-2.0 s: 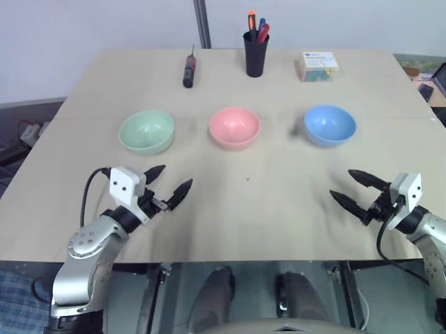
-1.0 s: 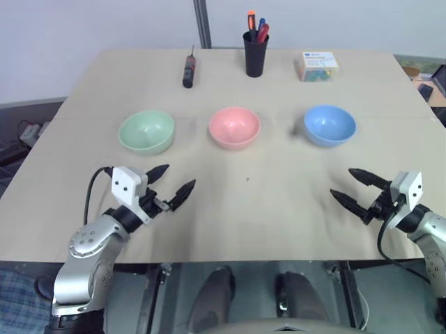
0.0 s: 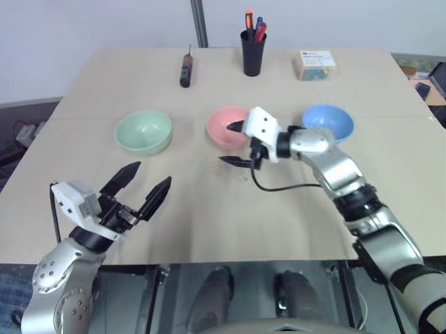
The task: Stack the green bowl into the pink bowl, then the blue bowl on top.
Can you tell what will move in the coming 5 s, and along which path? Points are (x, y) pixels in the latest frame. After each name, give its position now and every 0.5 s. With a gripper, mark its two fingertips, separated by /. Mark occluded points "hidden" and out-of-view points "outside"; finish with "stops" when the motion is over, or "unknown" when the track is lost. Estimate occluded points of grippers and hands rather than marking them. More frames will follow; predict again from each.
pink bowl: (232, 128) (229, 128) (233, 130) (252, 146) (264, 156) (264, 163) stops
green bowl: (144, 132) (140, 133) (134, 136) (133, 136) (134, 136) (136, 135) stops
blue bowl: (328, 125) (324, 124) (319, 123) (318, 123) (318, 123) (320, 123) stops
left gripper: (140, 161)/(171, 176) (136, 174)/(168, 189) (138, 169)/(170, 185) (147, 164)/(177, 181) (158, 161)/(184, 179) (160, 158)/(186, 176) (152, 144)/(181, 160) (130, 128)/(163, 142) (119, 130)/(152, 143) (134, 130)/(166, 144) (145, 134)/(171, 146)
right gripper: (226, 127)/(219, 157) (219, 132)/(213, 155) (229, 146)/(226, 154) (250, 163)/(246, 173) (261, 171)/(256, 185) (276, 147)/(267, 174) (325, 133)/(308, 160) (349, 148)/(336, 178) (346, 145)/(332, 178) (345, 143)/(331, 175) (345, 141)/(330, 173)

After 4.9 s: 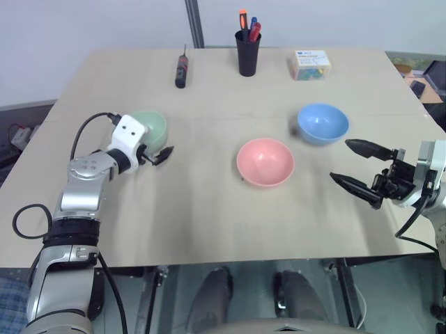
green bowl: (139, 133) (137, 132) (140, 131) (229, 122) (267, 135) (265, 149) (264, 158) stops
blue bowl: (323, 124) (323, 124) (323, 124) (323, 124) (323, 124) (321, 123) (320, 123) (322, 121) (316, 116) (280, 125) (267, 146)
left gripper: (143, 132)/(174, 146) (155, 140)/(163, 145) (159, 138)/(168, 143) (236, 142)/(243, 150) (270, 158)/(274, 168) (228, 149)/(234, 162) (181, 145)/(190, 160) (171, 148)/(181, 163) (172, 148)/(183, 164) (179, 147)/(188, 162) (180, 142)/(189, 157)
right gripper: (345, 141)/(330, 173) (347, 140)/(331, 172) (348, 141)/(332, 174) (346, 143)/(330, 175) (345, 143)/(329, 175) (344, 124)/(324, 154) (330, 115)/(312, 142) (319, 124)/(306, 140) (311, 130)/(300, 136) (283, 143)/(271, 156) (272, 123)/(263, 155)

